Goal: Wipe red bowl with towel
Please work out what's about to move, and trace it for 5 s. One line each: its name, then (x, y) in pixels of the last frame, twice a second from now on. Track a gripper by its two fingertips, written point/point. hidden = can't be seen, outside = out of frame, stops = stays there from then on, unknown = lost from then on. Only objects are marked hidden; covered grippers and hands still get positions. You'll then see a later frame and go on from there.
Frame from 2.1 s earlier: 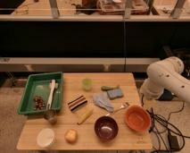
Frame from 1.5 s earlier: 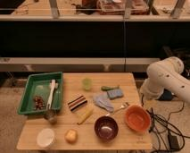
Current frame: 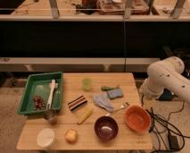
light blue towel: (103, 102) (103, 102) (103, 102) (103, 102) (103, 102) (103, 103) (106, 101) (114, 95) (126, 91) (128, 91) (130, 98)
robot's right gripper: (146, 109)/(141, 91) (132, 102)/(126, 85) (116, 105)/(109, 90) (111, 106)/(104, 92) (108, 107)/(101, 96) (105, 105)/(104, 104) (107, 103)/(107, 102) (119, 94)/(119, 93) (132, 92)/(132, 91) (133, 92)/(132, 91) (135, 99)/(134, 98)

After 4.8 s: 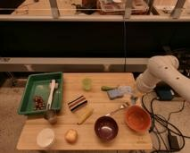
light blue towel: (129, 93) (133, 105) (134, 112) (135, 115) (137, 117) (136, 116) (130, 115) (130, 118) (141, 118) (135, 113) (128, 114)
robot's right gripper: (134, 94)/(133, 93) (137, 106)/(137, 105) (138, 114)/(138, 113) (139, 117)/(138, 116) (140, 121)/(140, 119) (143, 118)/(143, 117) (132, 117)/(131, 116) (134, 121)/(133, 119) (147, 121)/(146, 120) (141, 116)/(140, 114) (132, 117)/(131, 115)

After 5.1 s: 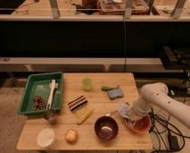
light blue towel: (127, 114) (131, 121) (135, 120) (134, 114) (127, 116) (130, 120) (137, 120) (128, 116) (128, 120) (128, 120) (127, 118)
red bowl: (137, 120) (136, 123) (137, 123) (137, 123) (137, 123) (136, 122) (136, 124) (137, 123) (136, 123) stops
robot's right gripper: (131, 118)/(131, 117) (135, 125)/(135, 123) (141, 124)/(140, 122) (139, 117)/(139, 116) (130, 118)/(129, 117) (135, 126)/(135, 125) (145, 125)/(144, 123) (134, 118)/(133, 117) (131, 124)/(130, 122) (144, 125)/(143, 124) (142, 119)/(141, 118)

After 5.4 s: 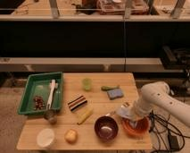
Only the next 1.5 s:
light blue towel: (127, 116) (129, 116) (131, 116) (133, 116)
robot's right gripper: (133, 118)/(132, 116) (136, 124)/(135, 122) (146, 122)/(145, 121) (139, 119)/(138, 117)

